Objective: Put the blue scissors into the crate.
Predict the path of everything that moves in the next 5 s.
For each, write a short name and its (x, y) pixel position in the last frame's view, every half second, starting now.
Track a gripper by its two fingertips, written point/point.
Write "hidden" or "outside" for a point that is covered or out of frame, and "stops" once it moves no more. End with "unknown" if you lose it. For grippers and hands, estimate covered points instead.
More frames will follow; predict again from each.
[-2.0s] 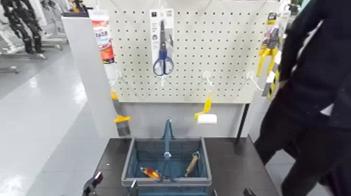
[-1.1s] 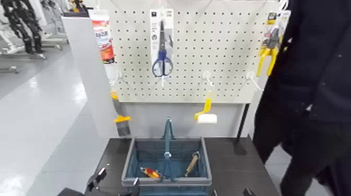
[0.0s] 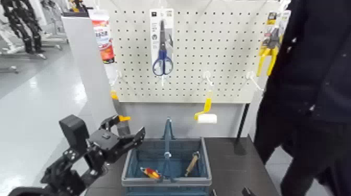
blue scissors on white card: (162, 42) (163, 42) (162, 42) (162, 42) (162, 42) (162, 42) (162, 42) (162, 41) (161, 36) (162, 28) (163, 29)
robot's left gripper: (119, 119)/(143, 131) (120, 97)/(143, 108) (125, 79)/(146, 90) (131, 64)/(151, 76) (137, 50)/(156, 63) (145, 44)/(162, 57) (151, 38)/(166, 50) (160, 39)/(163, 42) (161, 39)/(162, 39) (162, 30)/(162, 30) (163, 23)/(163, 23)

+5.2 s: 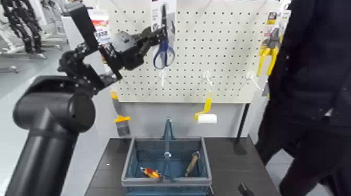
blue scissors on white card: (164, 32) (160, 61) (154, 101) (151, 124) (150, 140) (150, 147) (151, 154) (154, 165) (157, 170) stops
robot's left gripper: (164, 29)/(164, 30) (160, 61)/(161, 61) (154, 100)/(154, 101) (151, 124)/(151, 125) (150, 137)/(151, 137) (150, 144)/(151, 144) (149, 148)/(150, 148) (143, 145)/(152, 150) (134, 141)/(151, 151) (102, 145)/(131, 155) (94, 170)/(128, 177)

